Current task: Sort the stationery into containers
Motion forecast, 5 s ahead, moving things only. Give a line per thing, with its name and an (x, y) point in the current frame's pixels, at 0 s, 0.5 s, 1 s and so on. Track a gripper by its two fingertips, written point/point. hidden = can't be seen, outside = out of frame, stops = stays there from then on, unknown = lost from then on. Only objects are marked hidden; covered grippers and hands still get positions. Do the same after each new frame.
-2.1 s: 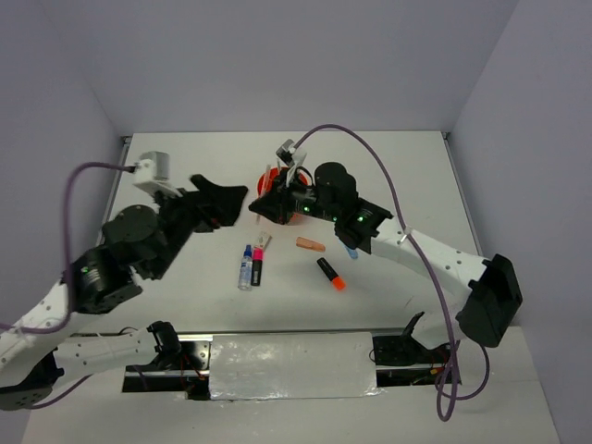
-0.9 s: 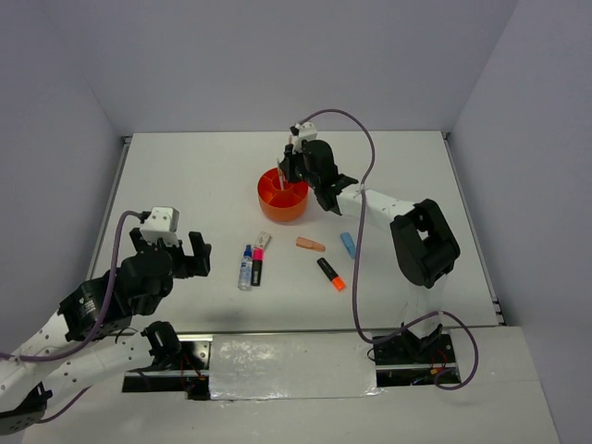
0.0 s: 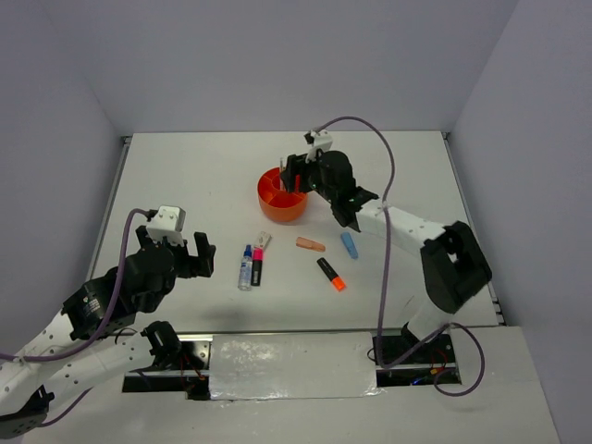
translucent blue case: (349, 245) (349, 245) (349, 245) (344, 238) (322, 234) (301, 240) (295, 241) (279, 222) (240, 163) (256, 143) (268, 151)
robot's left gripper: (179, 240)/(214, 246) (181, 240)/(216, 245) (184, 241)/(219, 246) (185, 241)/(220, 246) (250, 225)/(277, 231) (275, 221)/(296, 225) (288, 225)/(299, 227) (292, 222)/(298, 223) (225, 138)/(231, 138) (257, 124)/(261, 126) (270, 137)/(273, 139)
robot's right gripper: (280, 174)/(301, 167) (319, 206)/(343, 200) (338, 249)/(360, 242) (349, 250)/(352, 249) (313, 243)/(319, 240) (297, 246)/(302, 242) (290, 251)/(296, 247) (284, 252)/(310, 235) (320, 253)/(344, 235) (329, 273)/(348, 252) (322, 279)/(341, 257)

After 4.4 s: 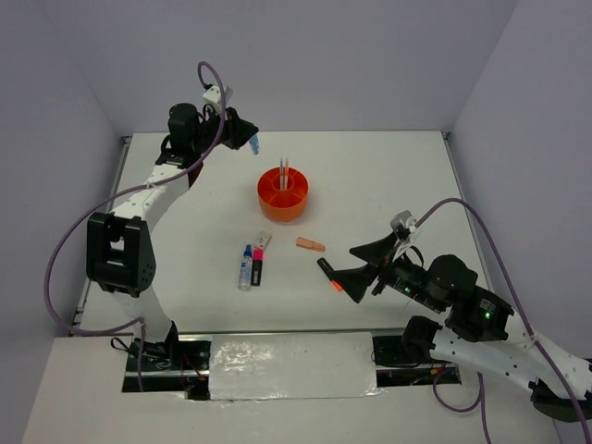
translucent blue case: (253, 141) (265, 149) (274, 165) hidden hidden hidden hidden hidden hidden hidden hidden
translucent orange case: (311, 244) (311, 244) (311, 244) (311, 244) (311, 244) (311, 244) (310, 246) (308, 248) (280, 249) (258, 243) (249, 223)
robot's left gripper: (252, 125)/(256, 127) (266, 136)/(270, 138) (272, 147)/(277, 151) (257, 144)/(276, 148) (192, 190)/(220, 180) (176, 235)/(208, 232) (177, 235)/(209, 233) (181, 233)/(212, 231) (220, 217)/(236, 220) (238, 220)/(249, 221) (249, 222)/(251, 222)
robot's right gripper: (329, 271)/(348, 250) (324, 278)/(343, 256) (320, 279)/(340, 257) (312, 278)/(333, 255) (301, 262)/(322, 245) (301, 252)/(316, 234) (307, 254)/(317, 243) (310, 251)/(314, 246) (276, 253)/(281, 247) (255, 251)/(261, 245) (248, 237)/(255, 232)

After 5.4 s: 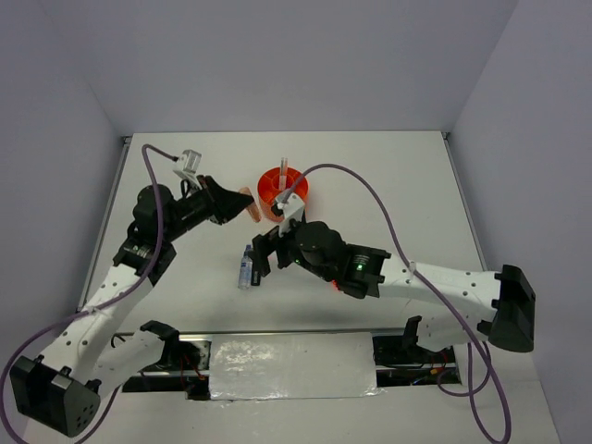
translucent orange case: (251, 204) (256, 146) (271, 153) (279, 159) hidden hidden hidden hidden hidden hidden hidden
black highlighter with orange cap: (331, 274) (331, 274) (331, 274) (331, 274) (331, 274) (331, 274) (332, 273) (322, 267) (299, 257) (287, 247) (275, 214)
robot's left gripper: (249, 196)/(252, 197) (256, 138)/(259, 139) (272, 140)/(274, 142) (279, 150)/(282, 153) (273, 156)/(280, 160) (216, 129)/(241, 128) (155, 197)/(186, 185) (184, 215)/(212, 210) (261, 223)/(280, 227) (289, 231)/(293, 232) (266, 185)/(269, 186)
robot's right gripper: (248, 249)/(276, 228) (308, 251)/(333, 231) (319, 267)/(342, 245) (313, 271)/(334, 249) (312, 272)/(333, 249) (312, 260)/(340, 247) (325, 277)/(342, 269) (326, 277)/(333, 273) (288, 258)/(295, 253) (284, 254)/(291, 249) (297, 254)/(322, 240)

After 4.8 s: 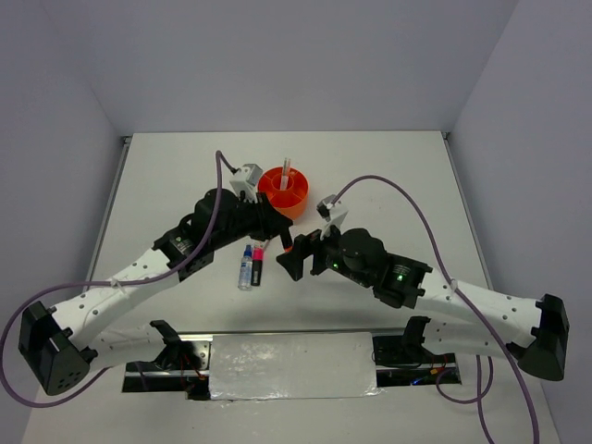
black highlighter with orange cap: (286, 235) (258, 180) (261, 177) (267, 186) stops
black highlighter with pink cap: (257, 267) (257, 267) (257, 267) (257, 267) (257, 267) (257, 267) (257, 267) (258, 266) hidden hidden (279, 260)
robot's left gripper: (287, 218)/(289, 219) (257, 165)/(260, 165) (259, 154)/(262, 154) (256, 157)/(276, 160) (226, 159)/(256, 159) (196, 214)/(227, 219) (186, 223)/(219, 226) (186, 225)/(219, 228) (186, 226)/(219, 228) (194, 228)/(225, 230) (257, 247)/(276, 248)
robot's right gripper: (278, 256)/(304, 241) (312, 255)/(337, 241) (321, 263)/(347, 248) (314, 268)/(340, 251) (285, 263)/(315, 254) (249, 260)/(278, 256) (253, 263)/(276, 260) (255, 268)/(273, 265) (260, 268)/(272, 266) (277, 280)/(285, 277) (278, 261)/(287, 259)

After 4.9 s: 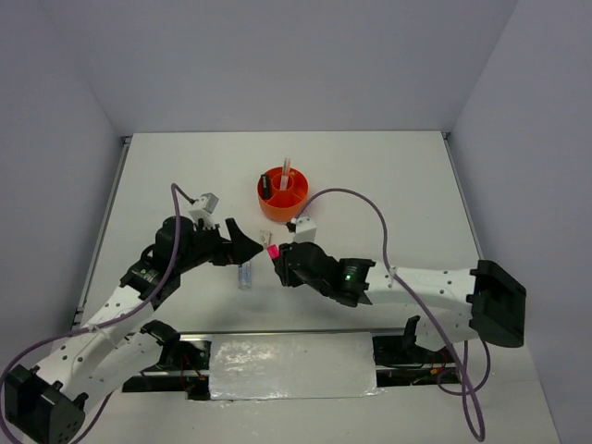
black highlighter with pink cap: (278, 264) (284, 249) (284, 237) (273, 192) (266, 169) (265, 179) (264, 186) stops
clear bottle with blue cap: (244, 268) (244, 268) (244, 268) (244, 268) (244, 268) (244, 268) (244, 268) (244, 268) (244, 268) (257, 261) (271, 253)
robot's left gripper: (240, 245)/(261, 246) (277, 242)/(293, 242) (288, 232)/(291, 232) (267, 169)/(272, 170) (265, 157)/(271, 158) (256, 164)/(269, 167) (235, 170)/(263, 169) (220, 230)/(250, 225) (224, 267)/(254, 264) (234, 278)/(246, 277) (263, 264)/(273, 265)
robot's right gripper: (277, 268)/(285, 265) (283, 253)/(291, 250) (277, 262)/(300, 251) (314, 256)/(340, 248) (329, 259)/(355, 252) (327, 261)/(354, 253) (326, 262)/(353, 254) (317, 268)/(345, 259) (312, 273)/(340, 263) (312, 271)/(340, 262) (293, 261)/(318, 257)

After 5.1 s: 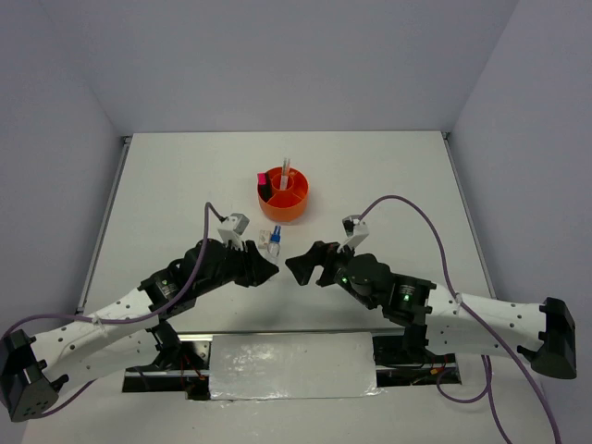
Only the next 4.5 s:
clear bottle with blue cap: (273, 252) (289, 267) (299, 249) (328, 206) (314, 176) (302, 170) (302, 174) (300, 184) (298, 192) (299, 192)
robot's left gripper: (269, 266)/(277, 268) (286, 277)/(293, 281) (277, 264)/(297, 276) (236, 251)/(266, 259) (222, 253)/(251, 264) (223, 256)/(252, 268) (226, 257)/(255, 270) (229, 258)/(258, 271) (238, 259)/(269, 264) (252, 236)/(279, 240)
robot's right gripper: (288, 259)/(313, 255) (280, 248)/(298, 246) (288, 244)/(294, 243) (330, 191)/(337, 192) (314, 160)/(321, 160) (301, 155)/(307, 154) (298, 160)/(305, 160) (293, 167)/(314, 165) (315, 164)/(344, 166) (336, 213)/(363, 212)

